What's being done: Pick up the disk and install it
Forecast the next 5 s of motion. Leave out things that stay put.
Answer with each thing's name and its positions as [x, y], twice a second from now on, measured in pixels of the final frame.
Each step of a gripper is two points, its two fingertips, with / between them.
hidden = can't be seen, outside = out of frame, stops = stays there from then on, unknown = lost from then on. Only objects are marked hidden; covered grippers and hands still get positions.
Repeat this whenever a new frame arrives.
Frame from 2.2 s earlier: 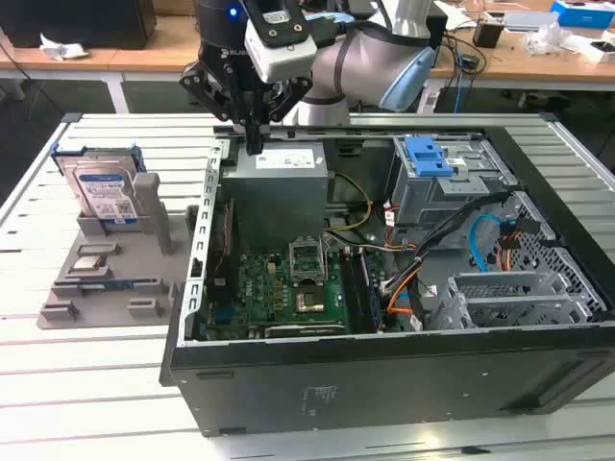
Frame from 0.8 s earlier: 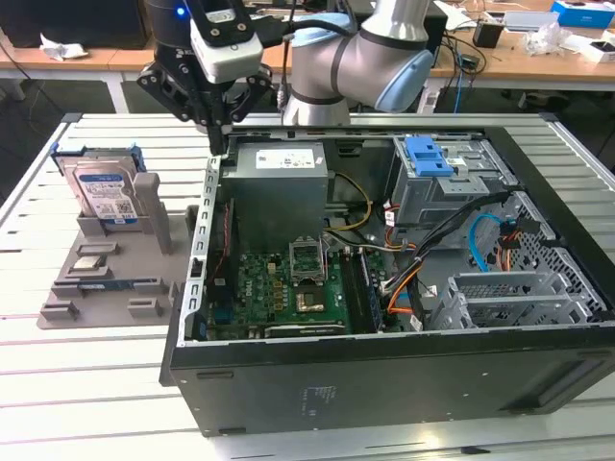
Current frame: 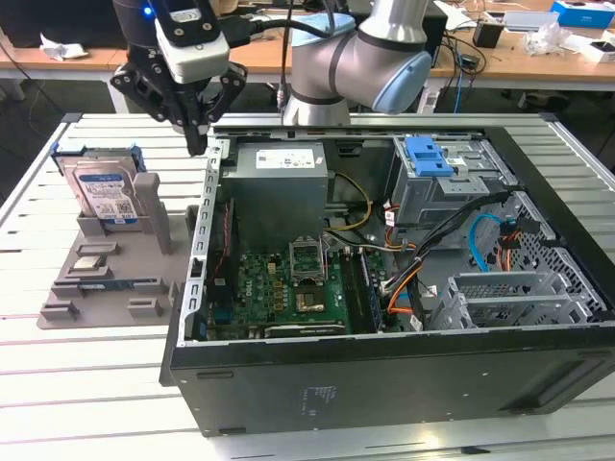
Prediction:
black two-finger gripper: [193, 155]/[201, 154] [180, 155]/[188, 154] [167, 155]/[175, 154] [154, 156]/[163, 155] [143, 156]/[152, 155] [132, 156]/[141, 155] [121, 156]/[130, 155] [103, 157]/[112, 156] [91, 157]/[100, 156] [78, 157]/[87, 156] [64, 158]/[73, 156]

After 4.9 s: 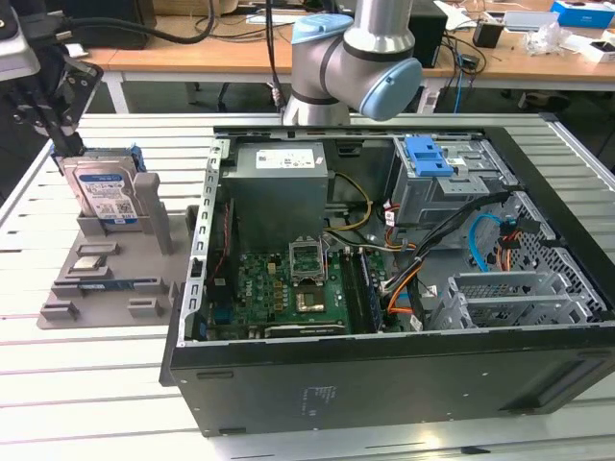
black two-finger gripper: [68, 158]/[77, 157] [48, 158]/[57, 156] [32, 159]/[41, 157] [18, 159]/[27, 157] [7, 157]/[16, 155] outside outside outside outside outside outside

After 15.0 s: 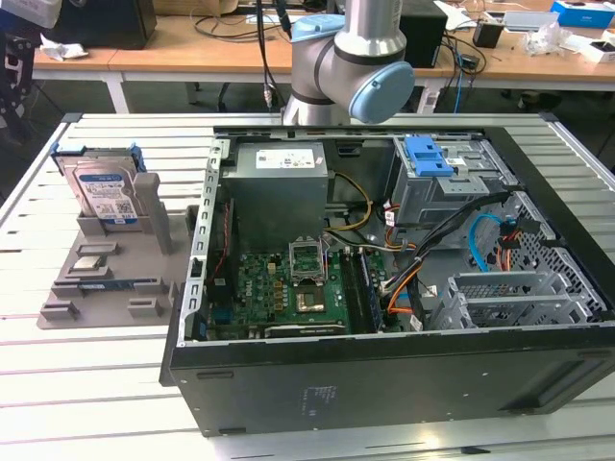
black two-finger gripper: [19, 145]/[25, 141] [19, 145]/[25, 141] [19, 145]/[25, 141] [19, 145]/[25, 141] [19, 145]/[24, 141] [19, 145]/[24, 141] [19, 145]/[24, 140] [16, 149]/[27, 136] [13, 152]/[29, 131] [12, 152]/[31, 129] [12, 151]/[32, 127]

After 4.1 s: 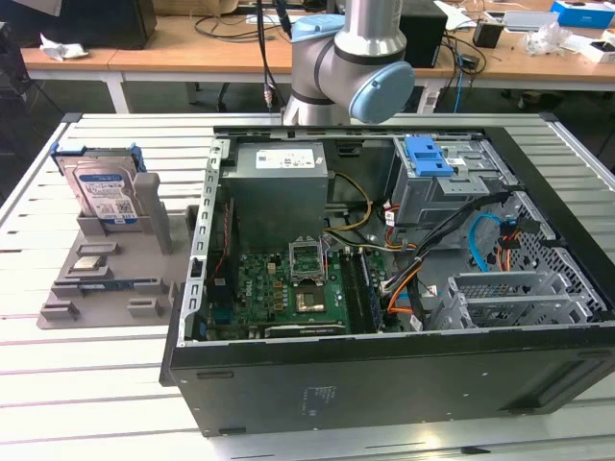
black two-finger gripper: [12, 153]/[30, 131] [12, 152]/[31, 129] [12, 151]/[33, 127] [12, 150]/[34, 125] [17, 146]/[38, 120] [25, 139]/[46, 114] [34, 133]/[56, 108] [41, 131]/[62, 106] [47, 132]/[67, 107] [51, 134]/[70, 111] [57, 141]/[74, 117]

